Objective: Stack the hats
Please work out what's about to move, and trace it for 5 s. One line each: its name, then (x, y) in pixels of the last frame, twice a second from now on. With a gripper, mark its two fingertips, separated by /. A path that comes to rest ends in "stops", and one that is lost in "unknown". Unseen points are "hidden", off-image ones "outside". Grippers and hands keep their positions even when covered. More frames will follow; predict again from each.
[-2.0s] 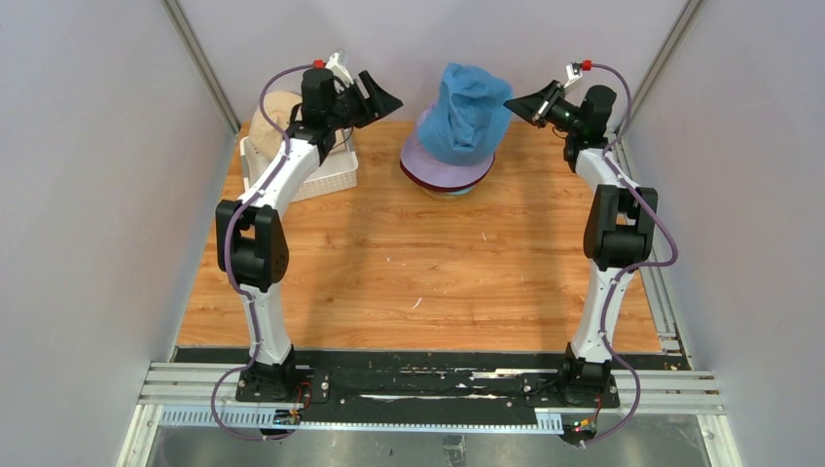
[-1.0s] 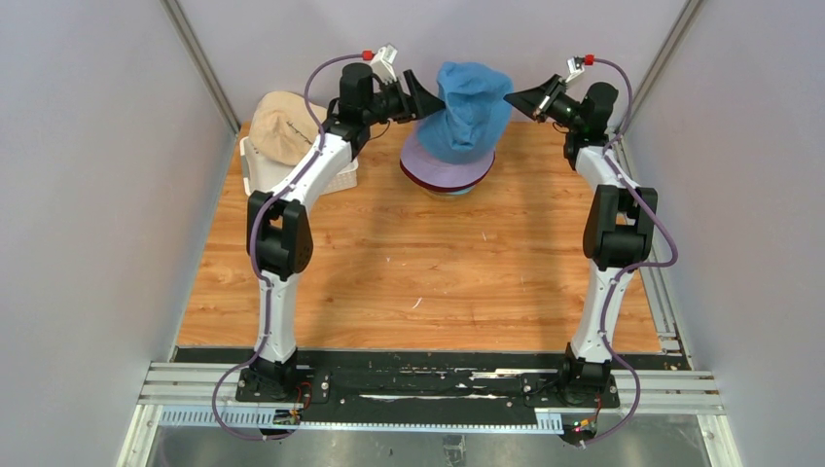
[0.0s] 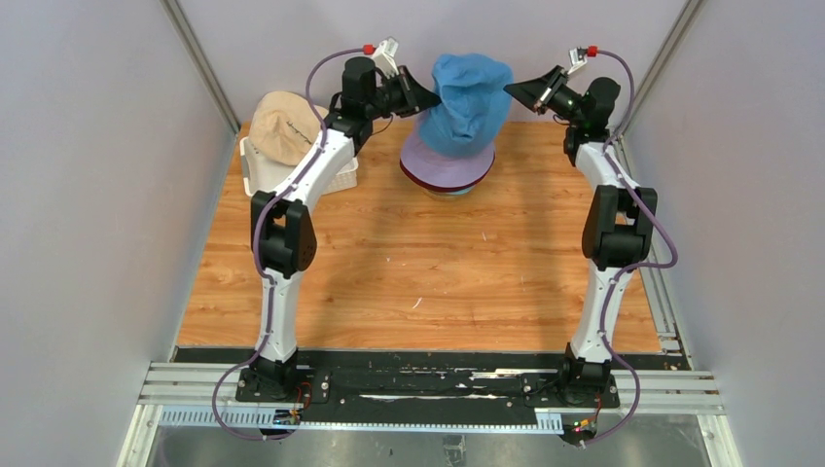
blue bucket hat: (465, 105) (437, 92) (436, 97) (444, 105) (454, 110) (461, 113) stops
robot's left gripper: (438, 98)/(439, 98) (405, 69)/(405, 69) (400, 83)/(400, 83) (410, 94)/(411, 94) (414, 100)/(423, 96) (397, 102)/(409, 98) (396, 123)/(407, 118) (410, 121)/(420, 116) (412, 124)/(422, 119) (414, 131)/(423, 126) (420, 133)/(427, 128)
robot's right gripper: (505, 87)/(505, 87) (477, 79)/(477, 79) (472, 96)/(472, 96) (486, 93)/(486, 93) (500, 94)/(500, 94) (510, 102)/(510, 102) stops

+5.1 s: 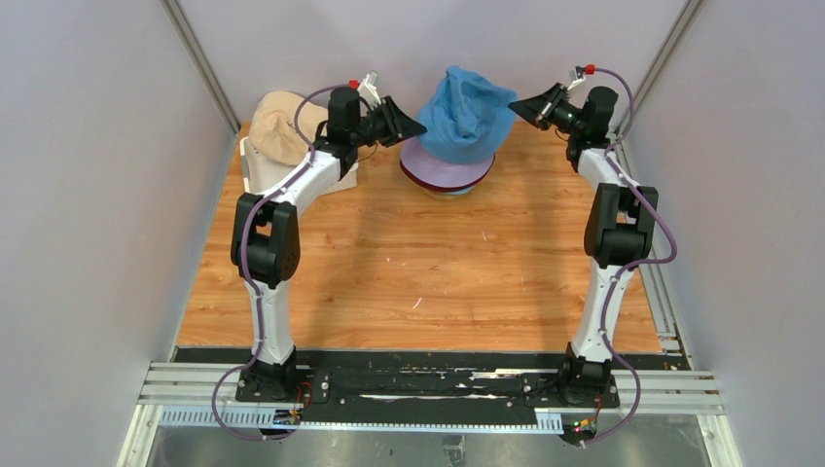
blue bucket hat: (465, 116) (459, 115) (453, 122) (451, 130) (450, 137) (449, 143) stops
robot's left gripper: (422, 131)/(425, 129) (415, 124)/(415, 124) (402, 119)/(402, 119) (413, 134)/(413, 134) (413, 142)/(413, 142) (408, 148)/(408, 148) (404, 148)/(404, 148) (402, 149)/(402, 149) (378, 162)/(387, 158) (352, 119)/(366, 114) (342, 109)/(359, 104)
robot's right gripper: (510, 105)/(510, 106) (505, 104)/(505, 104) (489, 123)/(489, 123) (491, 139)/(491, 139) (492, 147)/(493, 147) (494, 151)/(495, 151) (494, 150)/(495, 151) (495, 150)/(495, 150) (495, 153)/(500, 158) (510, 128)/(523, 134) (496, 95)/(510, 98)

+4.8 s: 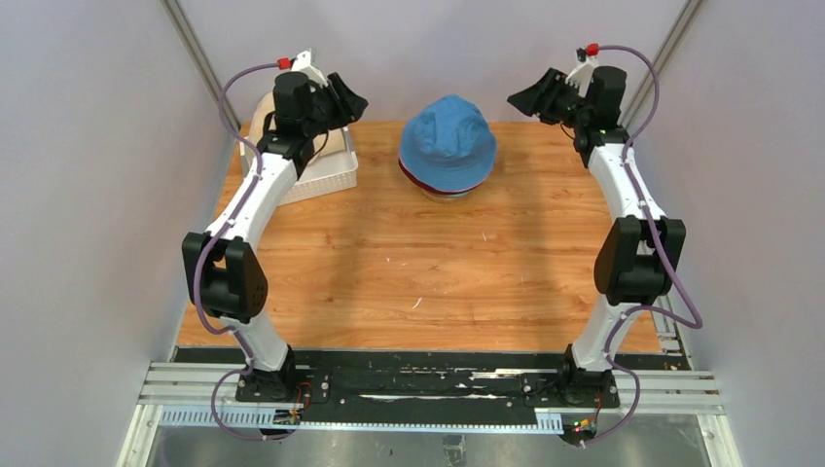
beige bucket hat: (295, 129) (295, 129) (295, 129) (295, 129) (296, 129) (297, 127) (296, 125) (291, 118) (311, 93) (349, 67) (383, 59)
robot's left gripper: (352, 105)/(366, 101) (286, 103)/(302, 95) (295, 116)/(311, 109) (263, 136)/(278, 128) (249, 141)/(262, 129) (266, 152)/(279, 138) (274, 144)/(274, 144) (277, 121)/(277, 121) (300, 56)/(300, 56) (336, 25)/(336, 25) (384, 20)/(384, 20)
robot's right gripper: (508, 99)/(522, 104) (491, 101)/(506, 104) (494, 102)/(510, 104) (494, 110)/(510, 111) (493, 110)/(508, 112) (493, 109)/(507, 111) (492, 111)/(506, 112) (493, 111)/(506, 112) (489, 107)/(501, 107) (469, 95)/(477, 94) (464, 87)/(468, 86)

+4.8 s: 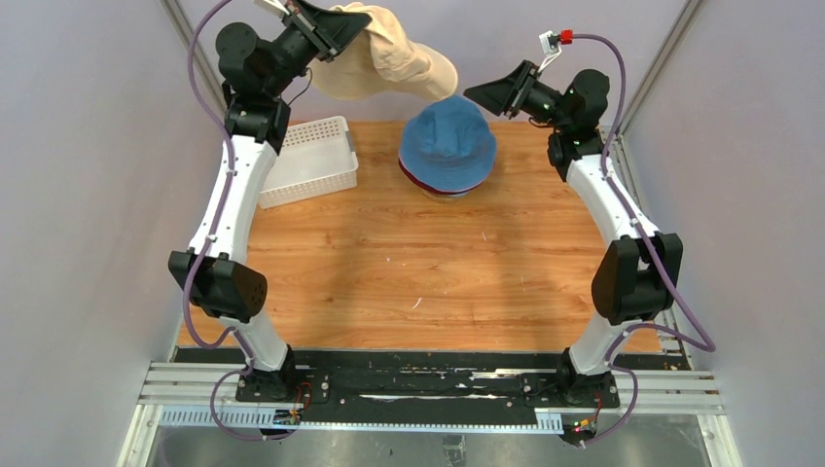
beige bucket hat: (378, 57) (388, 62) (397, 63) (402, 59) (411, 79) (422, 99) (432, 99) (435, 94) (447, 102) (455, 98) (446, 122)
robot's left gripper: (366, 14)/(366, 14) (388, 24)/(388, 24) (392, 18)/(392, 18) (398, 17)/(398, 17) (404, 36)/(404, 36) (414, 66)/(414, 66) (418, 61)/(418, 61) (425, 61)/(425, 61) (423, 70)/(429, 63) (407, 53)/(414, 46) (401, 74)/(410, 68)
robot's right gripper: (465, 90)/(470, 90) (463, 88)/(465, 88) (461, 91)/(463, 92) (461, 92)/(461, 93) (461, 92)/(461, 92) (465, 94)/(465, 94) (483, 82)/(483, 82) (485, 81)/(485, 82) (494, 98)/(494, 98) (494, 92)/(494, 92) (474, 136)/(474, 136)

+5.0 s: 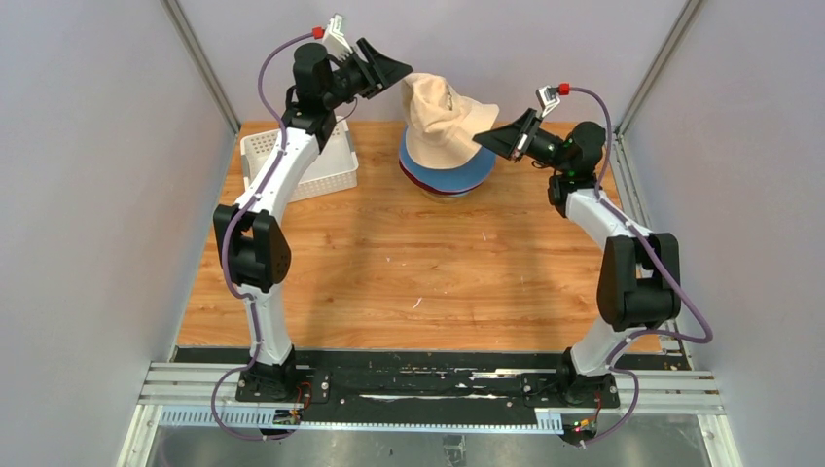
robot's left gripper: (401, 74)/(410, 68) (405, 77)/(415, 71) (402, 95)/(413, 89) (386, 115)/(398, 109) (394, 124)/(404, 118) (399, 128)/(408, 122) (404, 124)/(410, 118) (403, 119)/(403, 118) (404, 125)/(405, 122) (406, 129)/(407, 125) (410, 126)/(410, 123)
robot's right gripper: (474, 136)/(474, 136) (492, 134)/(492, 135) (497, 139)/(498, 139) (499, 135)/(499, 135) (499, 129)/(499, 129) stops

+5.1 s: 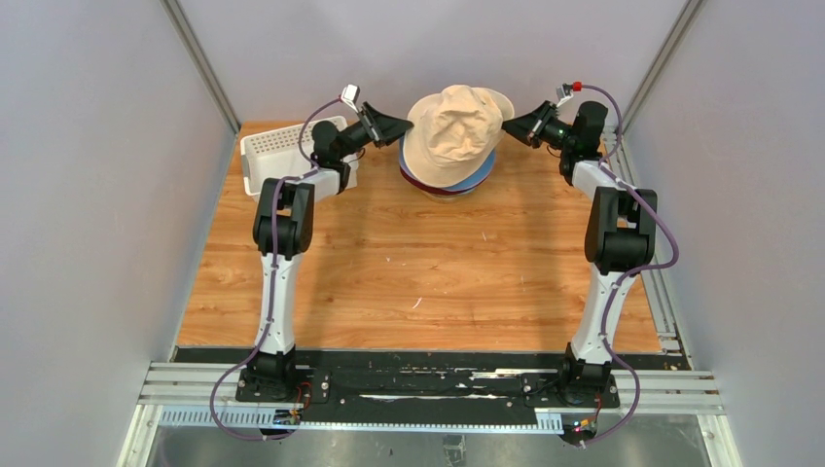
beige bucket hat: (455, 134) (456, 134) (456, 133) (454, 132) (452, 139) (451, 145) stops
white plastic basket: (299, 163) (299, 163) (299, 163) (299, 163) (299, 162) (299, 161) (299, 161) (299, 161) (297, 161) (273, 156) (272, 156)
robot's left gripper: (412, 127)/(412, 123) (414, 127)/(414, 127) (411, 120)/(411, 120) (410, 125)/(410, 125) (408, 132)/(408, 132) (406, 140)/(406, 140) (404, 146)/(404, 146) (401, 150)/(401, 150) (401, 151)/(401, 150) (366, 161)/(376, 154) (358, 117)/(385, 112)
robot's right gripper: (501, 124)/(501, 125) (501, 123)/(501, 124) (500, 126)/(500, 127) (499, 129)/(499, 129) (497, 146)/(497, 146) (496, 154)/(496, 154) (496, 155)/(496, 155) (495, 156)/(495, 156) (494, 156)/(495, 156) (506, 150)/(517, 158) (533, 124)/(557, 132)

